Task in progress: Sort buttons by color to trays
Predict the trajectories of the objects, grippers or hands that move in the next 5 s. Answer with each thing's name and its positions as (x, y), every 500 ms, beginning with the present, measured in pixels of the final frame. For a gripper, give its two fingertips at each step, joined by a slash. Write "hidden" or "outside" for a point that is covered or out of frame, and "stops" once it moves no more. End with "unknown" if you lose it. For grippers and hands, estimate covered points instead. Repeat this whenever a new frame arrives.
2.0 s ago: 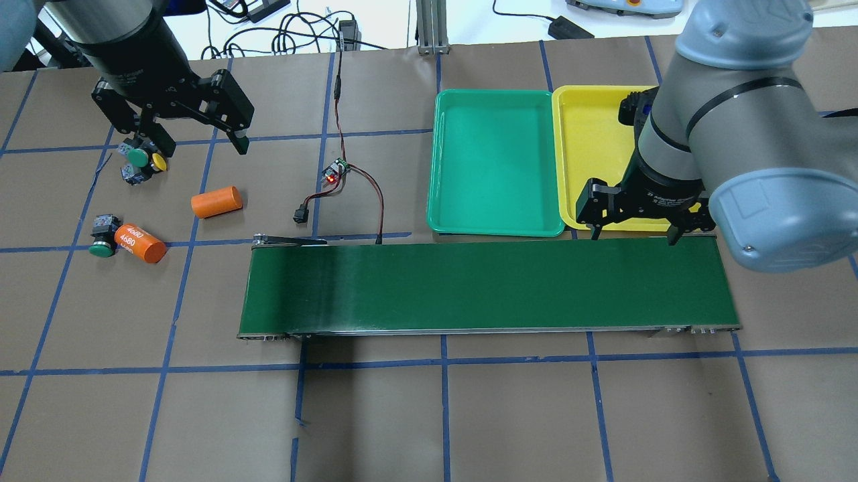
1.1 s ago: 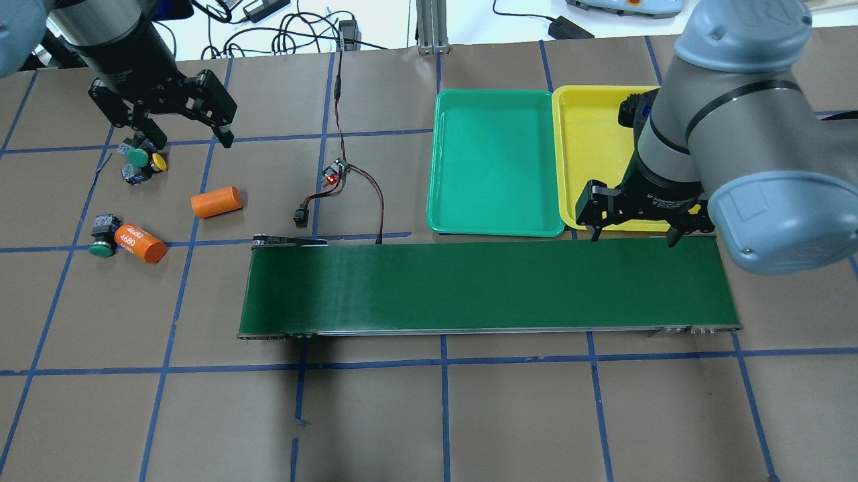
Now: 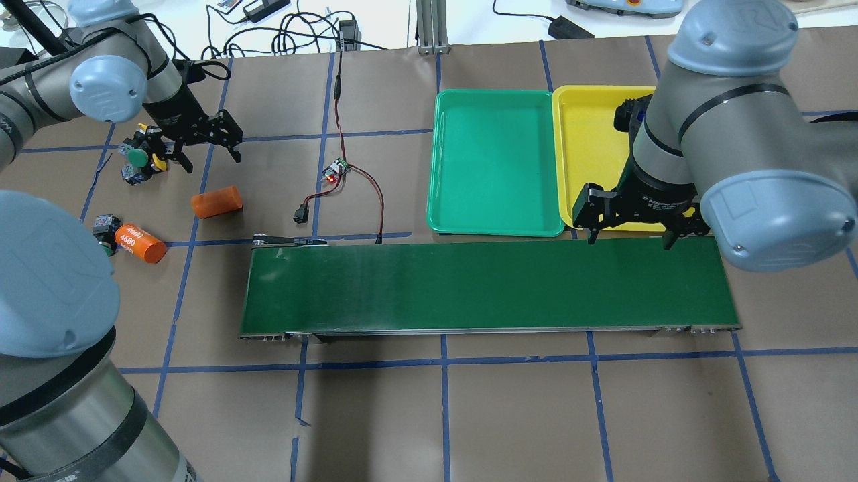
plain orange cylinder: (216, 202) (216, 202) (216, 202) (215, 203) (210, 206) (210, 205) (210, 201) (235, 210) (276, 243) (309, 269) (337, 283)
robot's left gripper: (193, 170)/(237, 160) (187, 179)/(228, 181) (193, 183)/(224, 197) (199, 187)/(228, 203) (207, 198)/(230, 211) (207, 189)/(225, 200) (204, 183)/(219, 194) (240, 191)/(253, 204) (296, 225)/(310, 242) (311, 248)/(325, 266) (289, 219)/(321, 250)

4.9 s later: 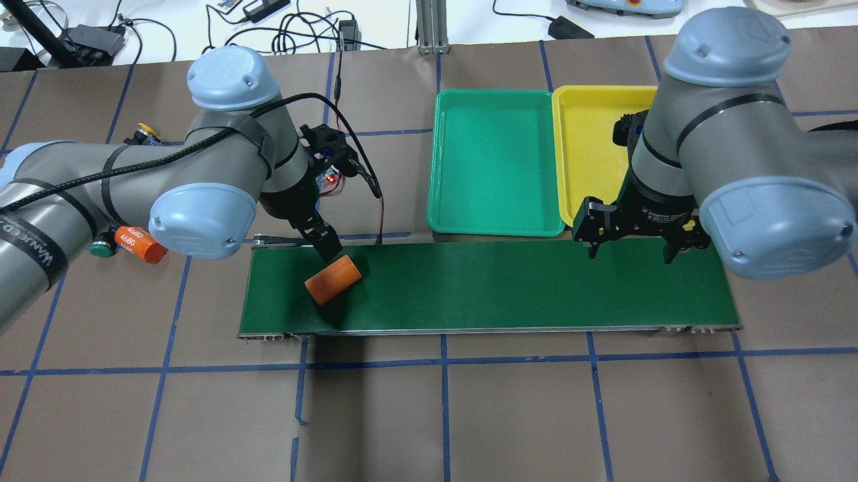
plain orange cylinder: (332, 280) (353, 293) (359, 287) (364, 280) (375, 279) (388, 281) (399, 283) (409, 283) (420, 282) (431, 282) (442, 281)
orange cylinder marked 4680: (141, 244) (141, 244) (141, 244) (141, 244) (141, 244) (138, 248) (151, 245) (189, 225) (226, 233) (263, 251) (300, 270)
robot's left gripper: (300, 228)/(327, 257) (192, 205)/(231, 225) (106, 203)/(152, 206) (107, 219)/(154, 207) (113, 237)/(158, 223) (116, 250)/(155, 235) (125, 245)/(149, 236) (163, 221)/(189, 211) (246, 226)/(270, 210) (283, 255)/(304, 237) (286, 269)/(309, 248)

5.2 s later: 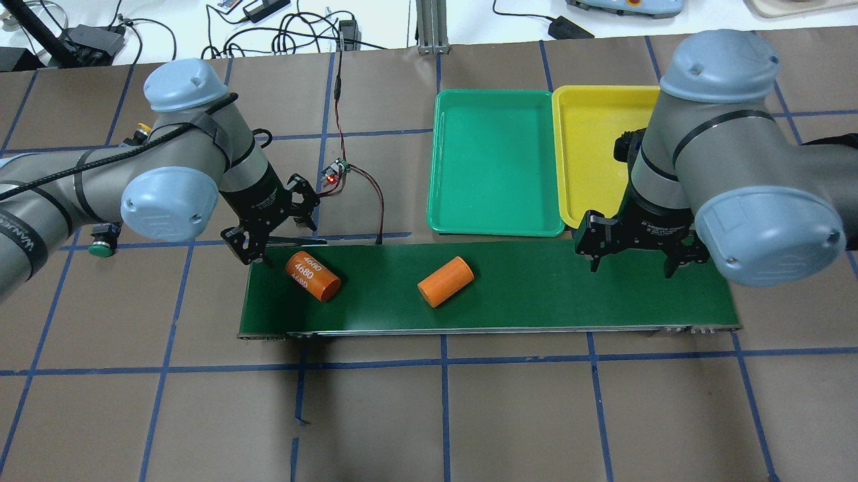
plain orange cylinder: (445, 281) (456, 281) (467, 281) (478, 281) (489, 281) (498, 280) (511, 280) (521, 280) (532, 280) (543, 279) (554, 279)
orange cylinder marked 4680: (312, 276) (317, 282) (328, 283) (339, 283) (348, 282) (359, 281) (370, 281) (381, 281) (391, 281) (402, 281) (412, 281)
green push button: (105, 236) (105, 236) (105, 236) (104, 235) (104, 233) (127, 223) (196, 226) (249, 250) (283, 263) (295, 263) (307, 264)
robot's left gripper: (275, 263)/(309, 234) (181, 222)/(230, 192) (76, 217)/(123, 199) (76, 226)/(120, 219) (96, 230)/(119, 229) (109, 223)/(128, 221) (210, 217)/(232, 216) (264, 251)/(286, 251) (261, 244)/(295, 241) (172, 175)/(222, 168) (111, 143)/(156, 137)
robot's right gripper: (596, 266)/(663, 272) (595, 265)/(662, 272) (597, 260)/(665, 266) (603, 241)/(673, 248) (604, 244)/(676, 250) (604, 247)/(676, 253) (602, 248)/(674, 255) (596, 247)/(666, 254) (601, 262)/(674, 271) (607, 264)/(684, 274) (609, 268)/(687, 278)

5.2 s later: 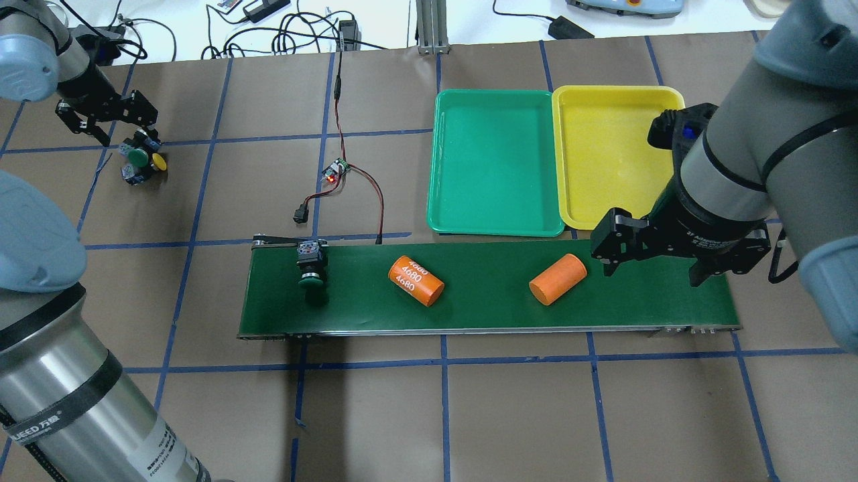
plain orange cylinder: (558, 278) (568, 278) (578, 278) (588, 278) (599, 278) (608, 278) (617, 276) (628, 276) (637, 276) (646, 274) (655, 274)
orange cylinder marked 4680: (416, 281) (425, 281) (435, 280) (444, 280) (455, 280) (465, 280) (476, 280) (485, 280) (495, 280) (503, 278) (513, 278)
green push button: (311, 264) (320, 264) (329, 264) (339, 264) (348, 264) (358, 264) (369, 264) (378, 264) (388, 264) (396, 264) (405, 263)
green push button: (142, 151) (143, 151) (144, 151) (145, 151) (158, 143) (214, 171) (256, 225) (278, 253) (294, 284) (302, 284) (311, 284)
robot's left gripper: (110, 144)/(154, 138) (118, 151)/(160, 145) (122, 156)/(163, 150) (136, 157)/(156, 156) (145, 150)/(161, 148) (205, 180)/(222, 176) (248, 235)/(266, 232) (266, 258)/(286, 257) (267, 267)/(300, 265) (216, 215)/(271, 210) (121, 158)/(171, 157)
robot's right gripper: (609, 268)/(687, 278) (608, 266)/(686, 276) (609, 269)/(686, 279) (609, 266)/(686, 276) (609, 266)/(687, 276) (611, 266)/(688, 276) (609, 269)/(686, 279) (607, 277)/(683, 286) (602, 282)/(677, 292) (594, 267)/(665, 276) (575, 246)/(642, 252)

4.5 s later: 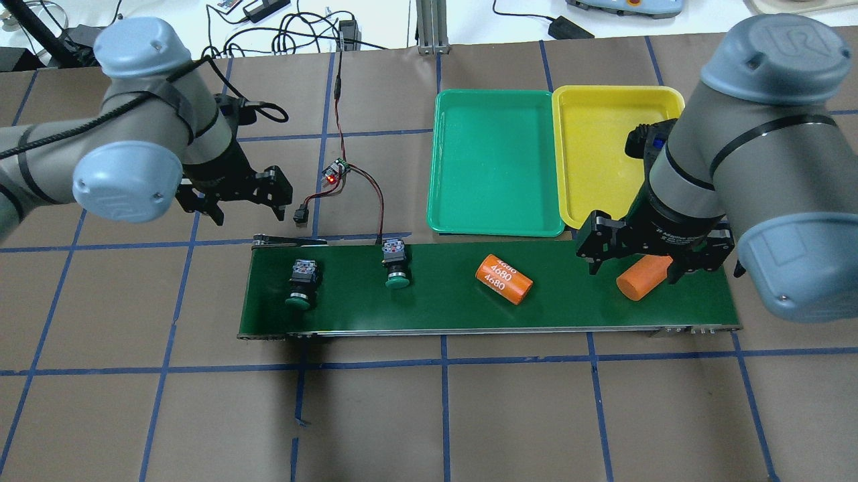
plain orange cylinder: (645, 274) (654, 274) (665, 274) (676, 274) (681, 274) hidden hidden hidden hidden (710, 256) (719, 253)
orange cylinder marked 4680: (503, 278) (512, 278) (522, 278) (530, 278) hidden (555, 278) (564, 278) (574, 278) (585, 278) (596, 278) (607, 277)
green push button: (395, 264) (404, 263) (413, 262) (422, 262) (431, 262) (443, 262) (453, 262) (456, 256) (460, 222) (472, 173) (482, 146)
green push button: (302, 284) (310, 284) (320, 284) (329, 284) (339, 284) (349, 284) (359, 284) (368, 284) (378, 283) (388, 283) (399, 283)
yellow push button: hidden hidden (146, 169) (146, 169) (146, 169) (146, 169) (146, 169) (145, 169) (164, 166) (215, 179) (277, 230)
robot's left gripper: (223, 220)/(278, 216) (125, 159)/(175, 158) (103, 146)/(147, 142) (120, 150)/(161, 143) (123, 156)/(164, 149) (123, 160)/(163, 152) (119, 164)/(159, 157) (126, 172)/(164, 163) (134, 167)/(169, 160) (204, 180)/(242, 177) (261, 230)/(302, 231)
robot's right gripper: (594, 268)/(666, 278) (577, 247)/(645, 255) (525, 238)/(588, 241) (466, 232)/(523, 231) (437, 248)/(492, 244) (424, 260)/(476, 256) (426, 270)/(477, 266) (441, 272)/(466, 270) (440, 230)/(462, 229) (468, 175)/(490, 175) (472, 158)/(492, 157)

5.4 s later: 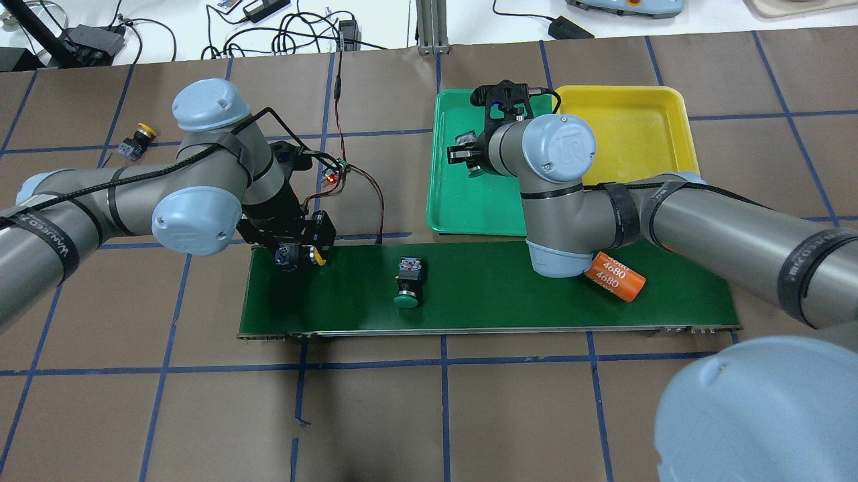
orange cylinder marked 4680: (615, 277) (625, 277) (635, 278) (645, 278) (655, 278) (666, 278) (677, 278) (688, 278) (699, 277) (709, 275) (716, 274)
green push button: (409, 283) (419, 283) (429, 282) (439, 282) (449, 281) (457, 278) (465, 276) (512, 224) (582, 152) (618, 147) (631, 154)
yellow push button: (300, 254) (308, 260) (317, 261) (327, 261) (337, 261) (347, 261) (357, 260) (367, 260) (377, 260) (385, 260) (393, 260)
yellow push button: (137, 142) (137, 142) (137, 143) (137, 144) (139, 144) (161, 137) (184, 130) (226, 154) (275, 201) (291, 245) (302, 266)
robot's left gripper: (281, 253)/(323, 254) (264, 232)/(314, 233) (166, 167)/(213, 165) (116, 126)/(157, 128) (109, 134)/(148, 137) (128, 147)/(154, 150) (157, 139)/(173, 141) (234, 144)/(255, 142) (268, 206)/(291, 203) (283, 252)/(306, 248) (293, 273)/(316, 269)
robot's right gripper: (460, 152)/(482, 150) (448, 153)/(493, 148) (474, 189)/(528, 186) (458, 222)/(514, 224) (436, 252)/(489, 252) (433, 269)/(484, 269) (449, 282)/(476, 281) (481, 243)/(506, 243) (575, 145)/(599, 148) (608, 148)/(631, 149) (623, 158)/(645, 159)

